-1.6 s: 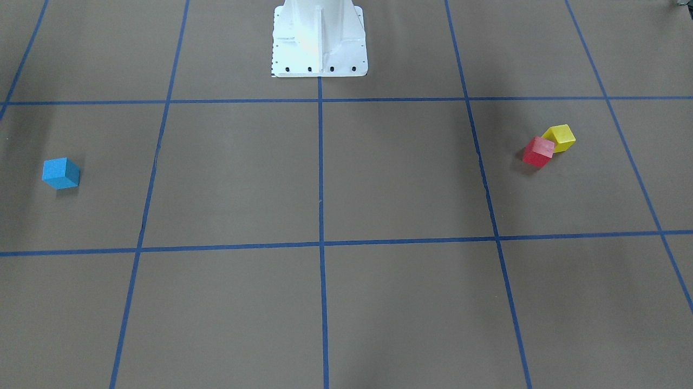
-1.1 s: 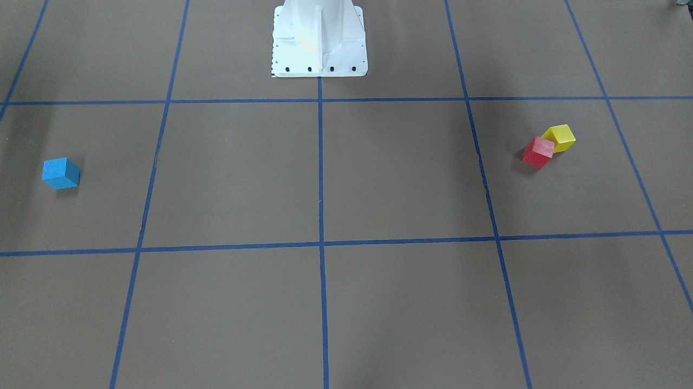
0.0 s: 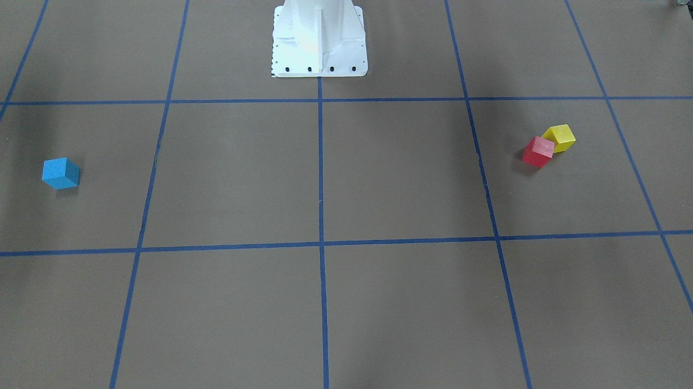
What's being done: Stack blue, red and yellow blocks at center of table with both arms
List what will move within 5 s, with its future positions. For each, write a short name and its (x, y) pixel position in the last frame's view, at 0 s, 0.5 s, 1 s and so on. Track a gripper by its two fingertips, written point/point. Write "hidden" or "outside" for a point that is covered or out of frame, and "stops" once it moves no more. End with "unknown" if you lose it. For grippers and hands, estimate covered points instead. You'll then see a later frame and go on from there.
blue block: (61, 173) (61, 173) (61, 173) (61, 173) (60, 173) (59, 173) (71, 174) (161, 184) (251, 194) (309, 193) (317, 192)
robot's right gripper: outside (22, 172)/outside (57, 171)/(17, 178) (63, 170)/(23, 176) (71, 170)/(31, 176) (74, 171)/(37, 177) (70, 173)/(48, 176) (147, 183)/(121, 186) (266, 190)/(242, 194) (318, 195)/(296, 196) (331, 193)/(310, 193)

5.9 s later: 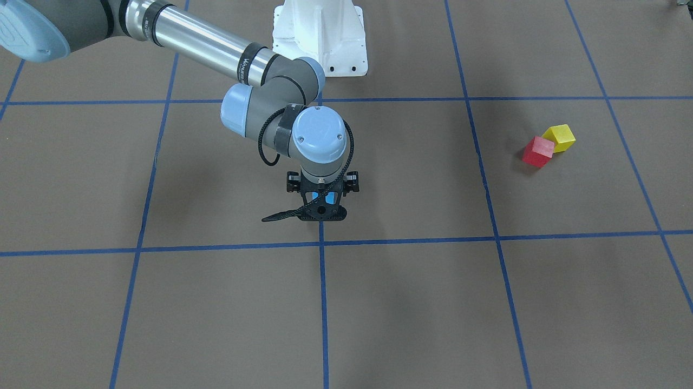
robot's left gripper: outside outside/(675, 139) (622, 130)/(591, 145) (545, 115)/(523, 134) (522, 110)/(502, 131) (519, 123)/(501, 142) (526, 124)/(507, 144) (531, 126)/(511, 145) (542, 134)/(523, 153) (542, 139)/(524, 159) (544, 141)/(525, 162)
robot's right gripper: (337, 193)/(299, 194) (296, 195)/(253, 197) (204, 202)/(158, 209) (167, 204)/(118, 213) (163, 205)/(114, 214) (163, 205)/(114, 214) (163, 205)/(114, 214) (162, 206)/(112, 214) stops

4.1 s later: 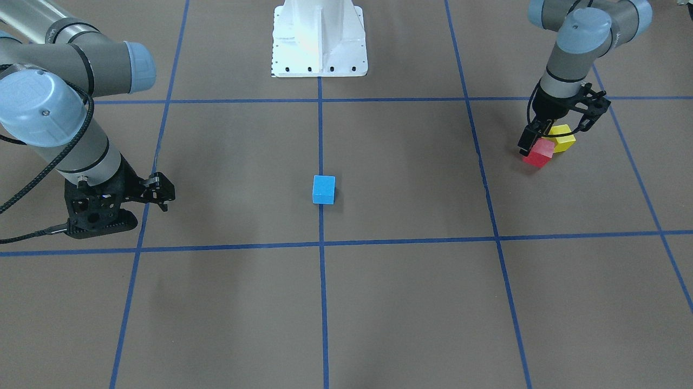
red block: (538, 151) (538, 151) (538, 151) (538, 151) (537, 153) (535, 151) (526, 145) (485, 144) (388, 153) (349, 161) (332, 169)
robot's left gripper: (543, 135)/(524, 155) (543, 140)/(524, 160) (544, 141)/(526, 162) (546, 142)/(528, 163) (548, 143)/(532, 164) (542, 148)/(533, 161) (549, 138)/(535, 149) (499, 142)/(478, 149) (389, 154)/(365, 158) (350, 166)/(326, 164) (339, 179)/(315, 175)
robot's right gripper: (161, 206)/(111, 215) (159, 207)/(109, 215) (157, 206)/(107, 214) (156, 206)/(106, 214) (155, 205)/(105, 213) (154, 205)/(104, 213) (151, 203)/(101, 211) (121, 199)/(69, 206) (13, 202)/outside outside outside

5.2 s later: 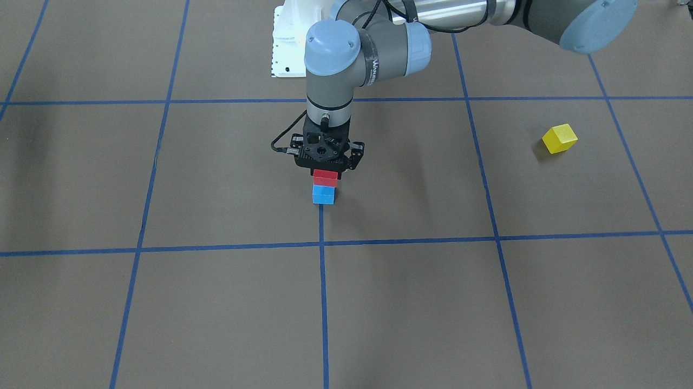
robot's left gripper: (337, 179)/(314, 175) (335, 178)/(312, 176) (336, 180)/(313, 179) (335, 183)/(312, 182) (334, 186)/(311, 185) (342, 182)/(302, 180) (369, 163)/(324, 160) (499, 137)/(454, 133) (578, 116)/(538, 118) (589, 122)/(556, 131) (590, 125)/(559, 137)

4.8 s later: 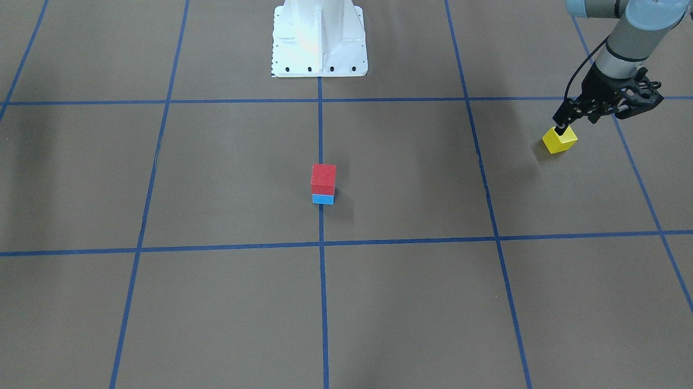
yellow block: (559, 138) (559, 138) (559, 138) (559, 138) (559, 138) (559, 138) (533, 133) (505, 128) (457, 128) (373, 140) (355, 151)
robot's left gripper: (590, 124)/(559, 135) (589, 126)/(559, 138) (585, 128)/(554, 139) (578, 127)/(547, 138) (575, 131)/(545, 141) (572, 135)/(543, 145) (558, 133)/(541, 138) (556, 122)/(534, 123) (465, 129)/(440, 127) (379, 144)/(353, 142) (342, 174)/(317, 171)

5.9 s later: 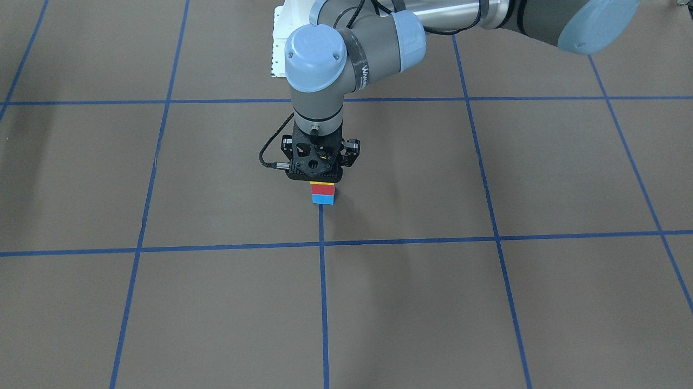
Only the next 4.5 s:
robot's left gripper: (334, 173)/(310, 171) (335, 173)/(311, 171) (335, 173)/(310, 171) (334, 173)/(310, 170) (335, 172)/(311, 170) (337, 172)/(313, 170) (336, 172)/(312, 170) (335, 171)/(312, 169) (339, 171)/(304, 169) (340, 167)/(297, 165)

